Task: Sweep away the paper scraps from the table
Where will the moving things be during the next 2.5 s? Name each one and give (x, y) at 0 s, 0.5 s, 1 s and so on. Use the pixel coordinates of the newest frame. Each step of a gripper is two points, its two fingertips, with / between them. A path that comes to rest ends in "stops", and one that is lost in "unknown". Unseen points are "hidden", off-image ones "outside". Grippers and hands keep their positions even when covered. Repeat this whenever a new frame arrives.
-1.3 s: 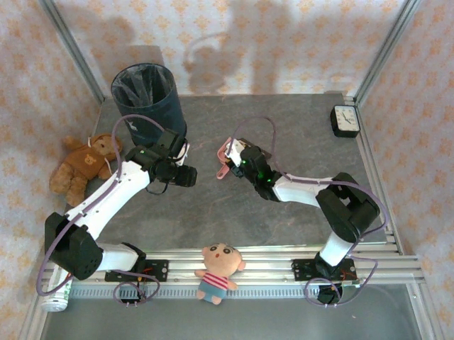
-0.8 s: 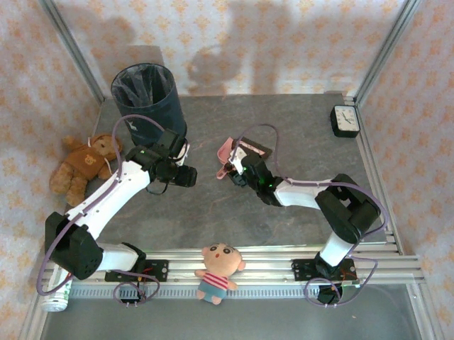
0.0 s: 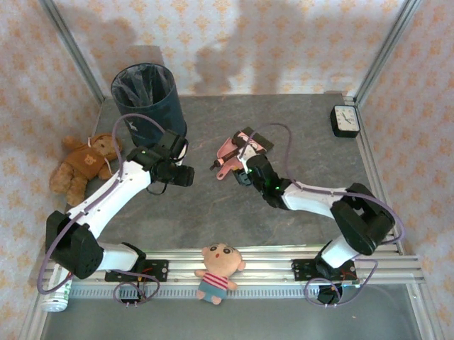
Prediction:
robot's left gripper: (173, 175)/(188, 178) (152, 159)/(168, 163) (138, 155)/(156, 156) (127, 154)/(152, 152) (130, 157)/(156, 153) (134, 158)/(159, 155)
robot's right gripper: (238, 167)/(253, 158) (266, 154)/(283, 151) (300, 152)/(318, 154) (320, 163)/(342, 170) (323, 162)/(345, 171) (313, 159)/(335, 166)

